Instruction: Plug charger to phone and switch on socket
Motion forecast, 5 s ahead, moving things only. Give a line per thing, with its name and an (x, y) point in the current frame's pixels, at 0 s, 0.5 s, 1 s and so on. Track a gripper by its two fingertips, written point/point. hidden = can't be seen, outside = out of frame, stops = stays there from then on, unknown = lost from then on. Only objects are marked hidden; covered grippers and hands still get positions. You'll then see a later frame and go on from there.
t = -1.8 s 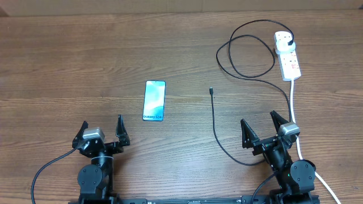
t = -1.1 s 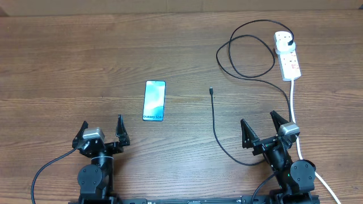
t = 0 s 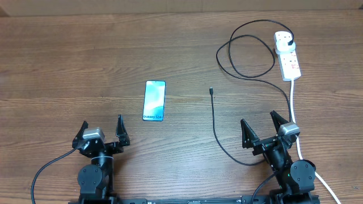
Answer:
robot's left gripper: (87, 123)/(117, 117) (87, 123)/(117, 117) (87, 123)/(117, 117) (87, 123)/(117, 117) (87, 123)/(117, 117) (87, 123)/(117, 117) (90, 121)/(121, 117) (96, 117)/(127, 117) (96, 90)/(129, 91) (123, 77)/(153, 81) (136, 88)/(162, 88)

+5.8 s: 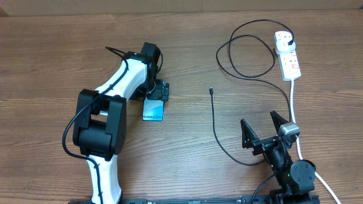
smartphone with blue screen: (154, 101) (155, 101) (155, 102) (156, 102) (156, 102) (156, 97) (156, 95) (160, 97) (171, 101) (174, 102) (164, 92)
robot's left gripper: (139, 99)/(163, 100) (143, 99)/(167, 100) (145, 100)/(166, 100) (147, 100)/(165, 100) (148, 100)/(164, 100) (148, 91)/(164, 91) (147, 91)/(164, 91) (148, 94)/(165, 94) (162, 100)/(179, 96) (170, 109)/(185, 98) (160, 97)/(170, 81)

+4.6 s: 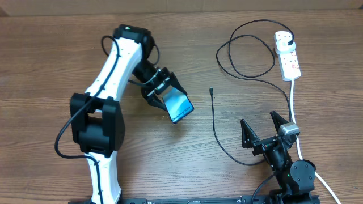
smartphone with blue screen: (174, 102) (163, 91) (160, 87) (151, 92) (143, 98) (144, 100) (151, 95) (160, 88) (170, 82) (172, 81) (174, 83)
robot's left gripper: (168, 108)/(182, 95) (158, 95)/(167, 78) (158, 94)/(166, 76) (146, 99)/(158, 85) (133, 101)/(148, 92) (133, 101)/(150, 95) (138, 99)/(154, 93) (149, 92)/(163, 83) (162, 84)/(174, 72) (162, 83)/(173, 70) (170, 89)/(180, 76)
robot's right gripper: (244, 120)/(271, 112) (244, 120)/(271, 112) (244, 120)/(271, 112) (244, 120)/(271, 112) (244, 120)/(271, 112) (245, 120)/(272, 112) (245, 120)/(272, 112) (234, 124)/(256, 112) (210, 91)/(223, 81) (187, 92)/(198, 96) (188, 85)/(195, 91)

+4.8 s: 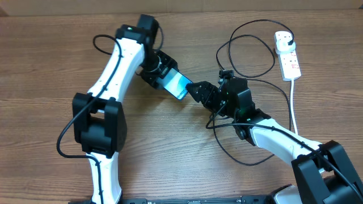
smartphone with blue screen: (174, 81) (175, 85) (177, 90) (178, 90) (178, 93) (178, 92) (178, 91) (178, 93) (194, 80) (197, 76) (195, 72)
robot's left gripper: (165, 86)/(175, 73) (169, 92)/(180, 79) (169, 94)/(179, 80) (169, 95)/(180, 82) (175, 88)/(176, 87) (175, 87)/(175, 87) (161, 90)/(181, 79) (145, 85)/(166, 74) (147, 81)/(167, 67) (156, 77)/(175, 62) (167, 76)/(185, 59)
robot's right gripper: (188, 87)/(197, 93) (185, 88)/(189, 92) (182, 89)/(185, 93) (180, 90)/(183, 93) (182, 93)/(182, 93) (182, 93)/(182, 93) (181, 91)/(181, 91) (181, 94)/(181, 94) (202, 82)/(202, 82) (203, 78)/(203, 78) (200, 76)/(200, 76)

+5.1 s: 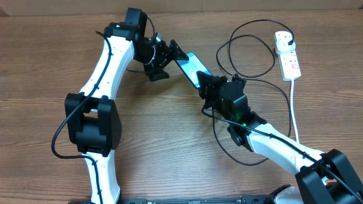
smartphone with blue screen: (195, 71) (190, 74) (191, 71) (193, 67) (195, 63) (195, 62) (199, 63) (203, 65) (182, 65) (159, 72) (163, 78)
robot's left gripper: (171, 75)/(187, 59) (177, 71)/(186, 59) (181, 65)/(187, 56) (186, 60)/(191, 50) (190, 56)/(194, 48) (191, 55)/(194, 48) (197, 48)/(198, 48) (200, 51)/(200, 51) (174, 51)/(174, 50) (156, 59)/(156, 59) (167, 62)/(167, 62)
robot's right gripper: (198, 74)/(198, 75) (193, 79)/(193, 79) (194, 77)/(194, 77) (196, 72)/(196, 72) (196, 70)/(196, 70) (197, 69)/(197, 69) (200, 66)/(200, 66) (189, 69)/(188, 78) (182, 71)/(189, 82) (176, 75)/(190, 75) (175, 88)/(181, 87)

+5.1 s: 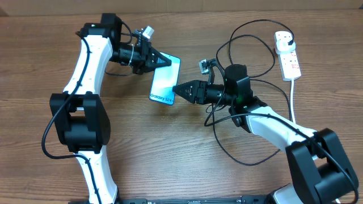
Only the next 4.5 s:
smartphone with blue screen: (165, 79) (167, 80) (166, 80) (166, 82) (166, 87) (165, 91) (166, 91) (168, 89) (168, 88) (152, 68)
robot's left gripper: (169, 63)/(169, 63) (174, 65)/(174, 65) (174, 63)/(174, 63) (172, 70)/(175, 67) (174, 72)/(175, 72) (173, 80)/(174, 80) (177, 86)/(180, 86) (182, 87)/(182, 87) (183, 87)/(183, 87) (158, 64)/(158, 64)
robot's right gripper: (175, 89)/(180, 89) (169, 89)/(172, 89) (168, 88)/(169, 88) (168, 93)/(168, 93) (168, 97)/(168, 97) (167, 102)/(167, 102) (168, 99)/(168, 99) (170, 98)/(170, 98) (166, 91)/(172, 91) (181, 85)/(195, 93)

